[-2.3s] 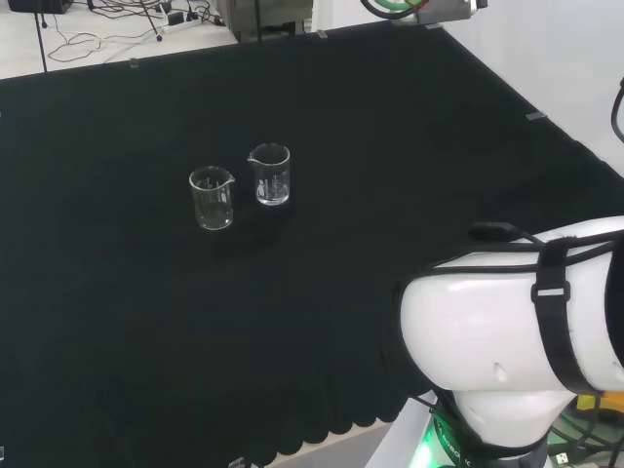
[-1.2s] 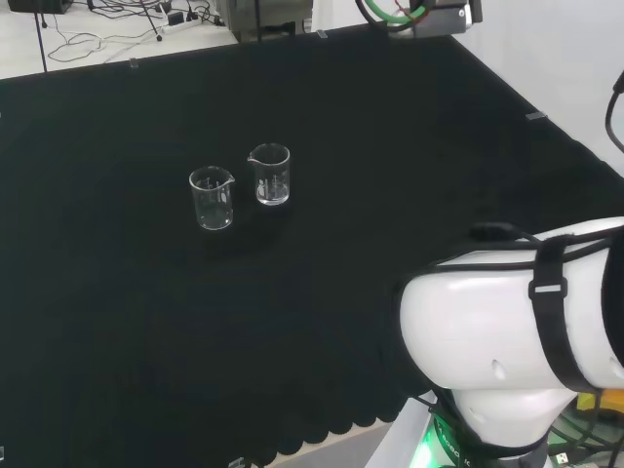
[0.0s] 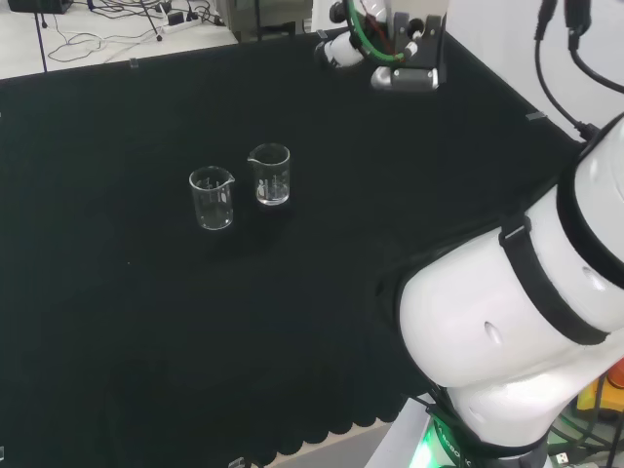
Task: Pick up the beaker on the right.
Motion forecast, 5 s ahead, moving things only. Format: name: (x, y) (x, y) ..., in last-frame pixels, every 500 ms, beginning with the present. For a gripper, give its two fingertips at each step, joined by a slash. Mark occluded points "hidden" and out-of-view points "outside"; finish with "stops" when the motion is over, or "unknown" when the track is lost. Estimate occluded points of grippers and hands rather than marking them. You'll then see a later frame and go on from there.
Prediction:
robot gripper: (319, 58)/(332, 14) (302, 93)/(316, 47) (298, 117)/(308, 73) (293, 140)/(299, 98) (288, 154)/(294, 115) (285, 163)/(291, 124) (283, 167)/(289, 125) (280, 169)/(285, 125) (278, 171)/(281, 125) (276, 174)/(278, 129) (274, 178)/(275, 133)

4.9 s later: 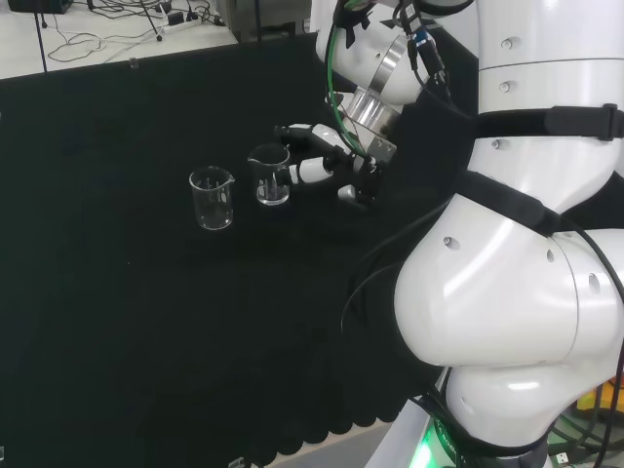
glass beaker: (271, 175) (271, 175) (271, 175) (271, 175) (271, 175) (271, 175) (270, 175) (266, 176) (265, 174) (266, 168) (276, 152)
robot gripper: (275, 177)/(276, 133) (271, 178)/(273, 133) (268, 178)/(271, 134) (266, 179)/(269, 136) (264, 180)/(268, 138) (263, 181)/(266, 139) (259, 181)/(262, 139) (255, 183)/(257, 142) (254, 180)/(256, 146) (255, 174)/(258, 145) (265, 160)/(266, 128)

